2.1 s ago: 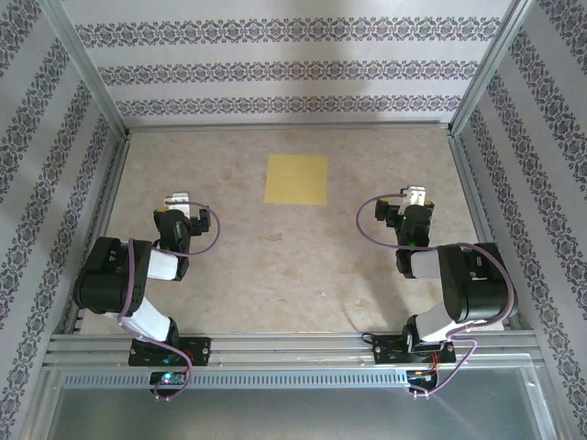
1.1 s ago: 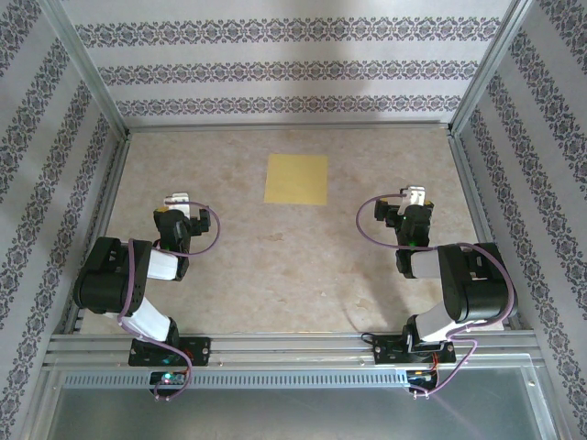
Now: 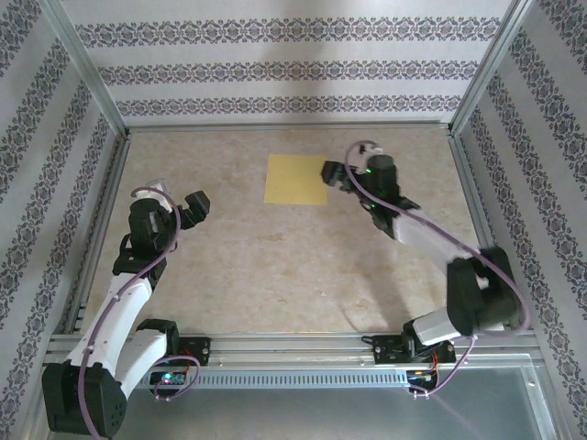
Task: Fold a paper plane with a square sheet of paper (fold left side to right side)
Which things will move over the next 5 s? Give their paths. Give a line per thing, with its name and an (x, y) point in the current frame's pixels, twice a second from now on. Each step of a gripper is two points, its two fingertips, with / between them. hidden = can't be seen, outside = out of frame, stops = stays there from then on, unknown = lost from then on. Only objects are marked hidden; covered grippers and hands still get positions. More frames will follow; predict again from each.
yellow square paper: (296, 179) (296, 179) (295, 179) (293, 193) (290, 225) (288, 240) stops
robot's left gripper: (174, 204)/(202, 194) (189, 233)/(211, 218) (188, 234)/(211, 219) (188, 236)/(211, 221) (192, 238)/(213, 222) (209, 245)/(223, 232) (253, 256)/(259, 252) (266, 254)/(270, 251) (266, 255)/(268, 254) stops
robot's right gripper: (328, 165)/(354, 171) (276, 176)/(301, 184) (275, 185)/(300, 193) (275, 196)/(300, 203) (271, 239)/(298, 243) (268, 239)/(296, 243) (294, 214)/(323, 213) (292, 215)/(321, 213) (293, 220)/(322, 217) (290, 223)/(319, 220) (283, 231)/(312, 227)

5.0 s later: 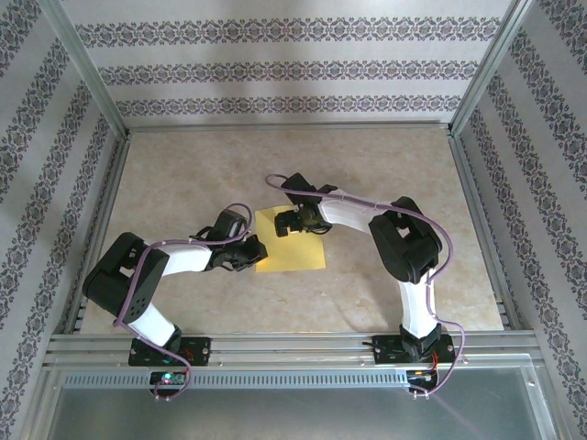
yellow square paper: (289, 238) (287, 238) (285, 238) (284, 237) (289, 225) (294, 207) (286, 202) (274, 207) (264, 207) (264, 210) (266, 233)
robot's left gripper: (265, 256)/(267, 256) (265, 256)/(267, 256) (265, 256)/(267, 255) (255, 241)/(263, 237) (223, 233)/(234, 223) (229, 223)/(236, 218) (230, 210)/(236, 211) (235, 193)/(237, 202) (244, 202)/(245, 206) (244, 208)/(244, 208) (247, 231)/(248, 231)
robot's right gripper: (284, 230)/(313, 226) (283, 238)/(308, 232) (286, 240)/(303, 236) (287, 238)/(297, 237) (289, 227)/(297, 227) (288, 207)/(295, 207) (285, 201)/(288, 200) (273, 213)/(274, 211) (267, 211)/(269, 209) (281, 198)/(294, 194) (316, 191)/(344, 192)

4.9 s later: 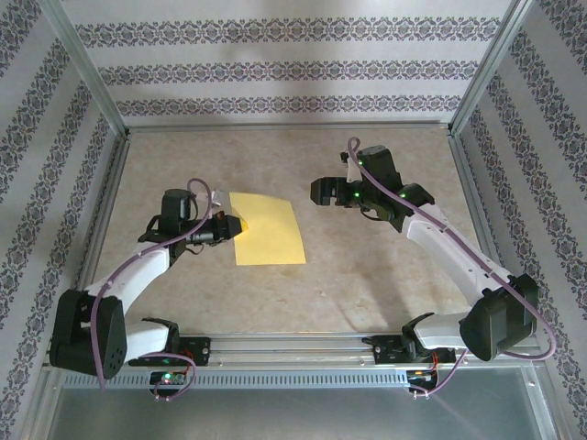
yellow square paper: (266, 230) (265, 250) (264, 250) (262, 251) (263, 251) (264, 251) (266, 249) (268, 249) (271, 249) stops
robot's left gripper: (247, 227)/(247, 226) (246, 245)/(247, 245) (243, 247)/(243, 247) (241, 246)/(242, 246) (242, 248)/(242, 248) (243, 246)/(248, 245) (246, 244)/(253, 240) (248, 245)/(258, 241) (254, 241)/(267, 237) (260, 245)/(273, 240) (261, 245)/(273, 241)
robot's right gripper: (314, 190)/(341, 191) (316, 205)/(342, 207) (301, 219)/(313, 222) (289, 241)/(289, 241) stops

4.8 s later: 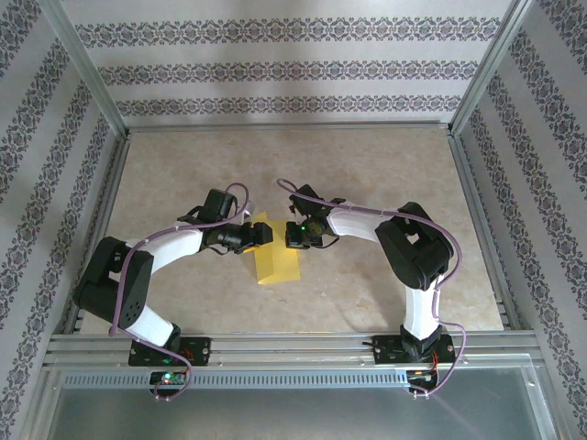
robot's left gripper: (260, 245)/(274, 240) (262, 244)/(273, 240) (264, 245)/(271, 242) (266, 244)/(269, 243) (266, 244)/(269, 243) (249, 232)/(263, 229) (248, 247)/(264, 243) (256, 248)/(270, 245) stops
robot's right gripper: (290, 246)/(290, 246) (289, 245)/(289, 245) (291, 238)/(297, 240) (277, 233)/(286, 236) (276, 239)/(277, 239) (282, 238)/(282, 238) (287, 240)/(287, 240) (288, 241)/(289, 241) (288, 241)/(294, 242) (310, 228)/(322, 231) (318, 230)/(330, 233)

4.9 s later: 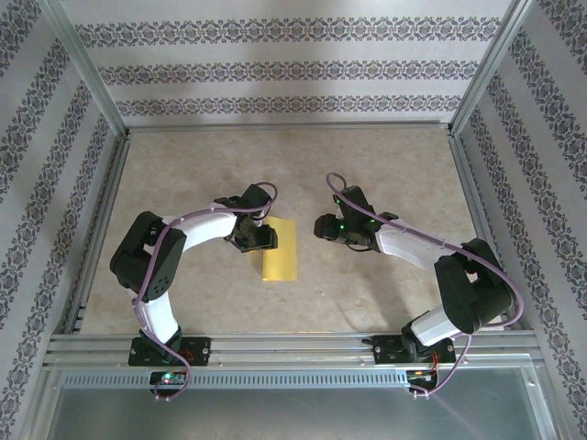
robot's left gripper: (258, 249)/(273, 248) (259, 249)/(274, 248) (259, 249)/(274, 248) (259, 250)/(274, 248) (259, 250)/(275, 248) (259, 250)/(275, 248) (259, 250)/(275, 248) (259, 250)/(275, 248) (259, 249)/(275, 248) (264, 239)/(278, 237) (275, 247)/(280, 246)
robot's right gripper: (318, 229)/(330, 232) (318, 231)/(330, 233) (318, 231)/(330, 233) (318, 231)/(330, 233) (318, 231)/(330, 233) (313, 236)/(324, 239) (303, 240)/(306, 240) (289, 247)/(289, 247) stops

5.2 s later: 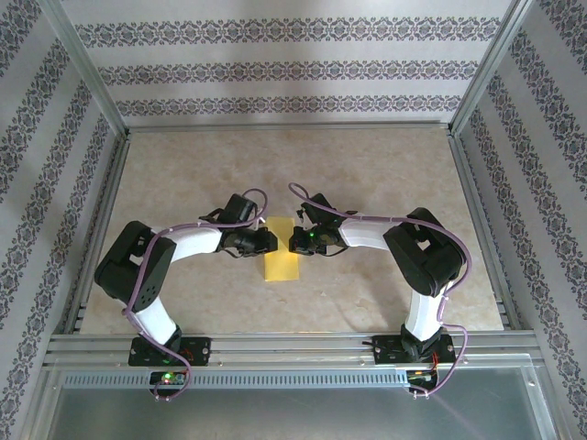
robot's left gripper: (273, 249)/(277, 248) (268, 253)/(271, 252) (264, 242)/(267, 241) (276, 251)/(278, 251) (274, 255)/(276, 255) (274, 255)/(276, 255) (274, 255)/(276, 255) (274, 256)/(276, 255) (267, 272)/(270, 272) (264, 275)/(266, 275) (271, 271)/(274, 270)
robot's right gripper: (292, 250)/(292, 250) (292, 250)/(293, 250) (292, 249)/(293, 250) (293, 250)/(293, 250) (292, 249)/(293, 250) (289, 247)/(289, 247) (275, 236)/(275, 236) (278, 240)/(278, 240) stops

